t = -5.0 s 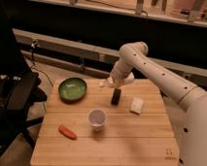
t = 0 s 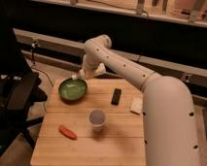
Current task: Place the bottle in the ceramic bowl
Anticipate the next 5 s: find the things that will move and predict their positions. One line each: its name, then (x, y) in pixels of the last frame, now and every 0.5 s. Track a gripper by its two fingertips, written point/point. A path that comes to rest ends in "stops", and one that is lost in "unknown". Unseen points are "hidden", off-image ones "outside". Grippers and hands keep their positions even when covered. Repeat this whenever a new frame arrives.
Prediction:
clear plastic bottle with white cap: (90, 73) (89, 73) (88, 73) (87, 73) (86, 73) (86, 73) (85, 72) (84, 72) (83, 72) stops
robot's right gripper: (87, 75)/(87, 74) (85, 75)/(85, 74) (84, 75)/(83, 74) (82, 75)/(82, 74) (81, 75)/(81, 74) (81, 75)/(80, 74) (80, 75)/(80, 74) (80, 75)/(80, 74) (80, 75)/(79, 74) (81, 77)/(78, 72) (82, 78)/(77, 71)

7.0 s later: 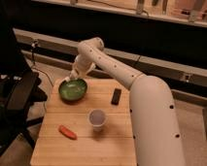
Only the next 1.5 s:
clear plastic bottle with white cap: (81, 72) (76, 76) (73, 82) (72, 88)
robot's right gripper: (79, 76)/(77, 73) (78, 83)/(69, 73) (78, 88)/(64, 75) (78, 87)/(64, 74)

